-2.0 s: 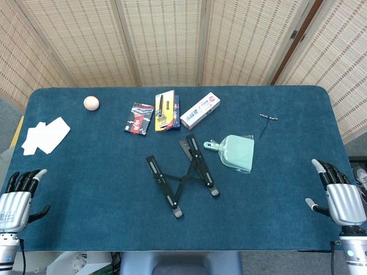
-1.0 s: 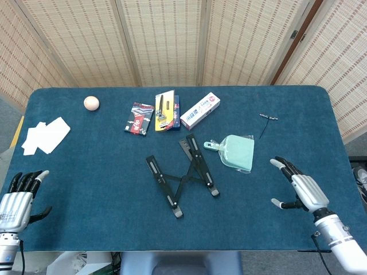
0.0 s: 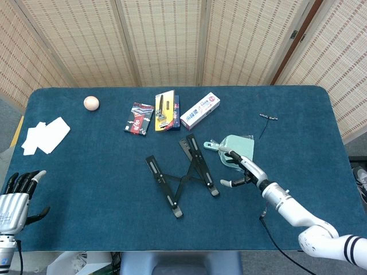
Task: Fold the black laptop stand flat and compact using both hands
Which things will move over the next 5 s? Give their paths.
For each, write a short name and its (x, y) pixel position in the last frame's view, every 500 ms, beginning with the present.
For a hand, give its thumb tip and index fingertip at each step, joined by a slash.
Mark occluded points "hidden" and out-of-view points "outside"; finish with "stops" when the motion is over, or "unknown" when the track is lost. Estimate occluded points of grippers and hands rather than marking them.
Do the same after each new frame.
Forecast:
black folding laptop stand: (183, 175) (183, 175) (173, 180) (173, 184) (173, 184) (173, 184) (172, 185) (172, 192) (175, 195) stops
left robot hand: (49, 207)/(46, 171) (52, 206)/(48, 170) (53, 207)/(50, 171) (56, 207)/(54, 171) (58, 207)/(57, 171) (52, 209)/(50, 173) (53, 210)/(49, 174) (54, 209)/(52, 174) stops
right robot hand: (221, 182)/(219, 148) (206, 180)/(204, 149) (196, 187)/(194, 156) (204, 200)/(202, 166) (213, 187)/(213, 154) (196, 173)/(194, 143) (186, 168)/(180, 145) (191, 190)/(179, 167) (200, 210)/(185, 184) (201, 213)/(186, 184) (197, 219)/(182, 184)

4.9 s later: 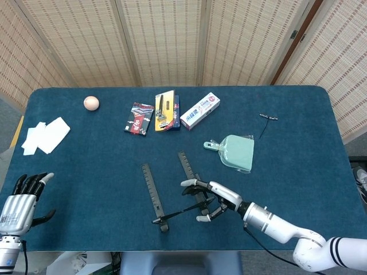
left robot hand: (55, 210)/(53, 174) (59, 210)/(58, 174) (65, 209)/(65, 174) (88, 211)/(88, 171) (111, 223)/(119, 181) (127, 229)/(140, 189) (142, 228)/(156, 192) (150, 229)/(165, 196) (147, 225)/(164, 193) (129, 210)/(142, 172) (115, 202)/(124, 160)
right robot hand: (197, 218)/(181, 184) (200, 220)/(187, 186) (203, 218)/(190, 184) (212, 205)/(200, 165) (220, 194)/(210, 149) (224, 192)/(216, 147) (227, 191)/(221, 145) (229, 190)/(223, 145) (228, 197)/(220, 152) (222, 206)/(209, 164) (207, 204)/(195, 163)

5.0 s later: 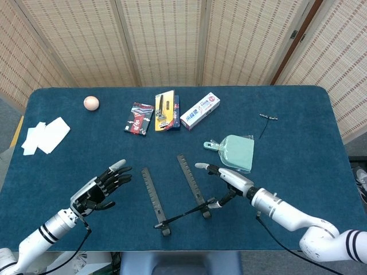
black folding laptop stand: (178, 198) (175, 193) (175, 194) (175, 194) (175, 194) (175, 194) (175, 194) (173, 195) (166, 194) (162, 194) (162, 193)
left robot hand: (115, 203)/(125, 160) (112, 195)/(114, 150) (117, 192)/(125, 153) (127, 190)/(139, 155) (133, 191)/(145, 157) (134, 190)/(144, 156) (134, 190)/(142, 155) (136, 191)/(143, 157) (136, 192)/(143, 158) (136, 192)/(143, 158) (139, 193)/(145, 159)
right robot hand: (208, 206)/(195, 165) (194, 178)/(190, 136) (211, 188)/(192, 153) (220, 201)/(192, 176) (212, 202)/(188, 187) (204, 205)/(182, 188) (201, 205)/(176, 186) (198, 205)/(173, 186) (190, 207)/(165, 188) (186, 209)/(160, 188) (183, 208)/(157, 188)

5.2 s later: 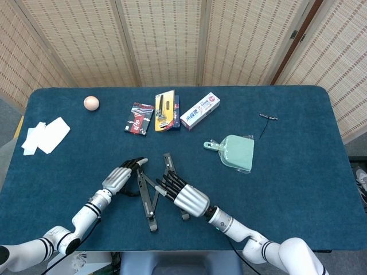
black folding laptop stand: (162, 192) (162, 192) (161, 193) (161, 193) (161, 193) (161, 193) (160, 193) (158, 193) (155, 193) stops
left robot hand: (141, 193)/(147, 160) (145, 194)/(154, 160) (139, 191)/(146, 157) (112, 182)/(112, 145) (102, 182)/(99, 145) (99, 182)/(94, 145) (97, 181)/(91, 144) stops
right robot hand: (181, 207)/(155, 187) (175, 205)/(151, 185) (176, 203)/(151, 184) (173, 204)/(149, 193) (170, 205)/(148, 204) (172, 205)/(147, 207) (171, 202)/(143, 208) (169, 200)/(141, 206) (165, 199)/(138, 205) (163, 198)/(135, 206) (162, 198)/(134, 205)

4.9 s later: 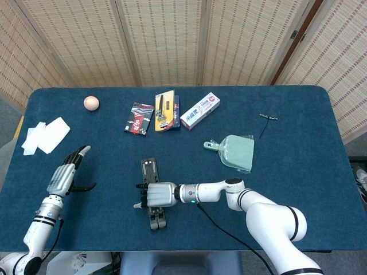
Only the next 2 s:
left robot hand: (96, 183)/(90, 147) (97, 183)/(92, 147) (95, 181)/(89, 143) (80, 179)/(75, 141) (62, 187)/(54, 148)
right robot hand: (162, 198)/(134, 206) (162, 198)/(134, 202) (169, 192)/(141, 190) (209, 177)/(186, 159) (275, 177)/(265, 144)

